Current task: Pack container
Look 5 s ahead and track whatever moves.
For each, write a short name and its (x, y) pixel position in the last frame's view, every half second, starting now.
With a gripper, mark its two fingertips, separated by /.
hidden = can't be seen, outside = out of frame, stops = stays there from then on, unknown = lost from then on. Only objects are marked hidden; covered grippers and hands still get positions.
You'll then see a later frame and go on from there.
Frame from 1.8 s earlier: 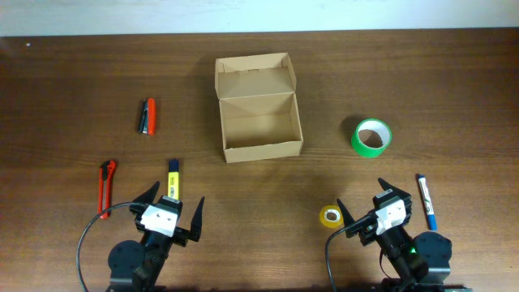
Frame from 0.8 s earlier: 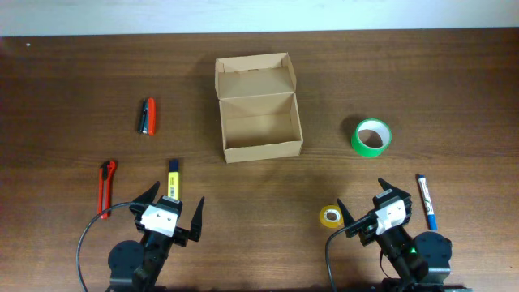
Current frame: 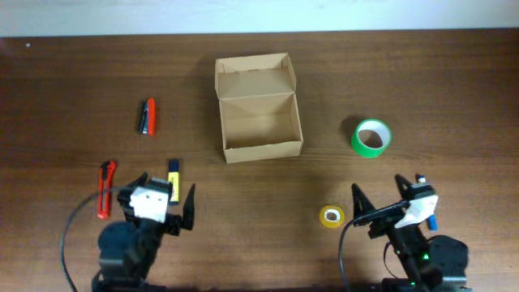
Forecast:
green tape roll: (371, 138) (371, 138) (371, 138) (373, 141) (374, 144) (342, 129) (303, 109) (285, 115) (277, 123) (273, 125) (270, 127)
robot's left gripper: (148, 175)/(192, 186) (143, 104)/(188, 116) (118, 104)/(164, 112) (121, 108)/(165, 117) (121, 109)/(165, 117) (121, 110)/(166, 119) stops
robot's right gripper: (355, 185)/(395, 176) (361, 127)/(403, 122) (361, 114)/(395, 114) (348, 124)/(379, 122) (350, 146)/(368, 145) (360, 141)/(360, 141) (299, 100)/(300, 99) (264, 124)/(265, 124) (262, 129)/(263, 128) (260, 113)/(275, 102) (353, 100)/(379, 94)

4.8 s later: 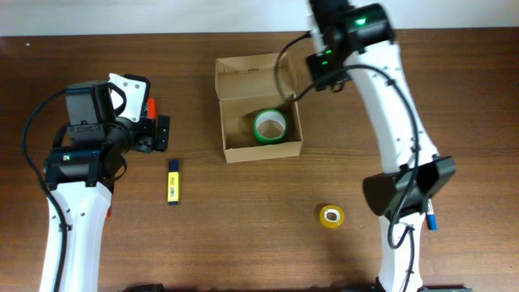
green tape roll: (270, 127) (270, 127) (270, 127) (270, 127) (270, 127) (270, 127) (270, 127) (270, 127) (270, 127) (272, 130) (276, 136)
blue and white marker: (427, 202) (427, 202) (427, 202) (427, 202) (427, 202) (423, 202) (378, 161) (334, 121) (292, 95) (266, 128) (264, 149)
open cardboard box: (259, 108) (259, 108) (259, 108) (259, 108) (259, 108) (259, 108) (259, 108) (259, 108) (259, 108) (260, 112) (263, 118)
robot's right gripper: (322, 81)/(343, 74) (402, 157)/(431, 158) (426, 177)/(453, 182) (426, 195)/(449, 203) (423, 194)/(444, 197) (420, 196)/(421, 196) (413, 161)/(413, 161) (341, 78)/(341, 78) (283, 86)/(283, 86) (249, 128)/(249, 128) (256, 147)/(256, 146)

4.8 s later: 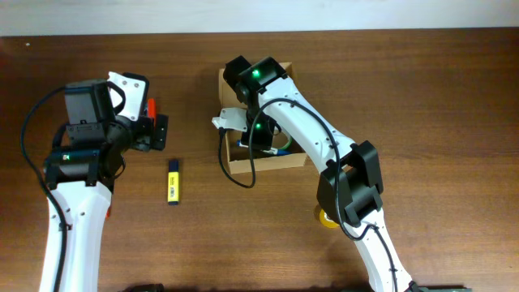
blue and white marker: (264, 148) (264, 150) (267, 160) stops
small yellow tape roll: (332, 216) (332, 216) (332, 216) (332, 216) (332, 216) (332, 216) (332, 216) (333, 215) (334, 215) (336, 216) (342, 154)
robot's right gripper: (256, 147)/(256, 147) (257, 149)/(257, 149) (257, 166)/(262, 149) (273, 101)/(273, 101) (348, 158)/(351, 156) (331, 216)/(341, 214) (333, 219)/(344, 218) (341, 216)/(353, 217) (341, 215)/(353, 216) (344, 217)/(345, 217) (350, 155)/(350, 155)

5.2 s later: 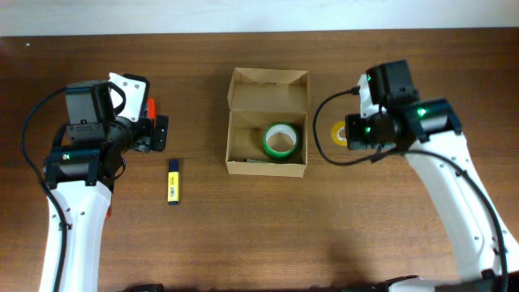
green tape roll: (281, 140) (281, 140) (281, 140) (282, 141) (287, 141) (293, 140) stops
small yellow tape roll: (344, 133) (318, 118) (281, 143) (284, 140) (290, 139) (294, 141) stops
open cardboard box: (268, 122) (268, 122) (268, 122) (269, 122) (274, 122) (280, 122) stops
robot's left gripper: (119, 113)/(163, 122) (119, 113)/(163, 122) (119, 114)/(164, 123) (119, 116)/(164, 125) (119, 116)/(164, 125) (119, 116)/(164, 125) (134, 113)/(176, 124) (127, 98)/(156, 103) (124, 120)/(153, 122) (140, 127)/(167, 130) (134, 119)/(160, 123)
robot's right gripper: (356, 134)/(356, 134) (312, 119)/(313, 119) (287, 138)/(287, 137) (286, 135)/(287, 135) (292, 135)/(301, 130) (279, 114)/(297, 103) (423, 102)/(450, 104) (386, 137)/(413, 140) stops

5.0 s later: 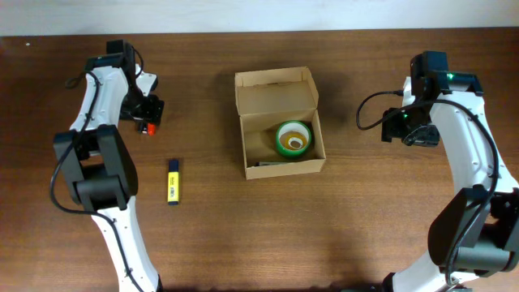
red and black stapler: (147, 116) (145, 112) (164, 92) (220, 75) (269, 123) (272, 139) (280, 149) (282, 156) (280, 159) (277, 163) (277, 163)
robot's left gripper: (134, 120)/(160, 124) (148, 126)/(151, 126) (154, 100)/(159, 101) (217, 78)/(222, 82) (254, 134)/(256, 139) (263, 146)/(264, 151) (270, 155)/(271, 160) (271, 132)/(277, 152) (171, 93)/(171, 94) (154, 168)/(171, 168) (165, 180)/(182, 178)
robot's right gripper: (385, 139)/(412, 142) (385, 141)/(412, 143) (385, 140)/(412, 143) (384, 139)/(414, 142) (384, 142)/(414, 145) (428, 133)/(463, 142) (426, 132)/(461, 141) (425, 132)/(459, 141) (424, 132)/(458, 140) stops

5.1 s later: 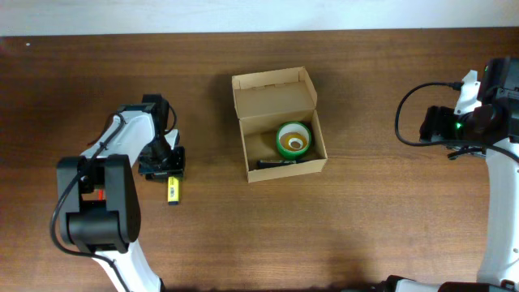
green tape roll: (293, 140) (293, 140) (293, 140) (293, 140) (293, 140) (293, 140) (298, 144) (306, 150) stops
small yellow tape roll: (294, 141) (294, 141) (294, 141) (294, 141) hidden hidden hidden (306, 152) stops
yellow highlighter with dark cap: (174, 182) (173, 169) (196, 110) (257, 130) (268, 140) (276, 149) (281, 157) (287, 162) stops
open cardboard box: (279, 124) (279, 124) (279, 124) (279, 124) (279, 124) (279, 124) (284, 126) (290, 130) stops
robot's left gripper: (167, 182)/(181, 181) (171, 182)/(177, 182) (197, 93)/(203, 97) (269, 138)/(271, 144) (279, 135)/(281, 141) (283, 148)/(284, 154) (284, 157)/(285, 163) (286, 128)/(296, 159) (218, 91)/(231, 101) (149, 127)/(153, 128) (105, 176)/(135, 172)

